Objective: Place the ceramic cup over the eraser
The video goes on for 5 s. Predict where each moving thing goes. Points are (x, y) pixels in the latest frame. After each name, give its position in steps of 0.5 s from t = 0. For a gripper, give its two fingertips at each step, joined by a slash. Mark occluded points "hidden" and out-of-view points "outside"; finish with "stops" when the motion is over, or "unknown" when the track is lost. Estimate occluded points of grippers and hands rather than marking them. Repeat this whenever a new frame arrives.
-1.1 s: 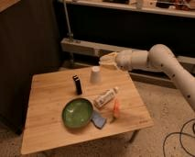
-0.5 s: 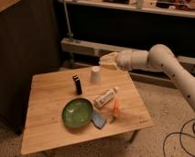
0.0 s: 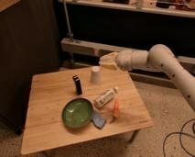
white ceramic cup: (95, 75) (95, 75) (95, 75) (95, 75) (95, 75) (95, 75) (95, 75) (95, 75) (95, 75) (95, 75) (94, 70)
robot's right gripper: (99, 65)/(102, 56) (99, 65)/(102, 56) (99, 63)/(101, 54) (99, 58)/(100, 50) (95, 66)/(96, 59) (96, 72)/(98, 61) (97, 76)/(102, 63) (94, 75)/(98, 63) (90, 74)/(95, 63) (89, 75)/(93, 66) (90, 69)/(90, 67)

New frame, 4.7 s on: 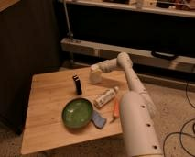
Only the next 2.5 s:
white ceramic cup: (95, 75) (93, 67) (88, 61) (79, 61) (75, 68) (75, 74)
robot's right gripper: (89, 73)/(92, 67) (89, 65)/(89, 64) (83, 55)/(84, 54) (73, 54)/(73, 53) (70, 63)/(70, 62) (68, 69)/(68, 68)

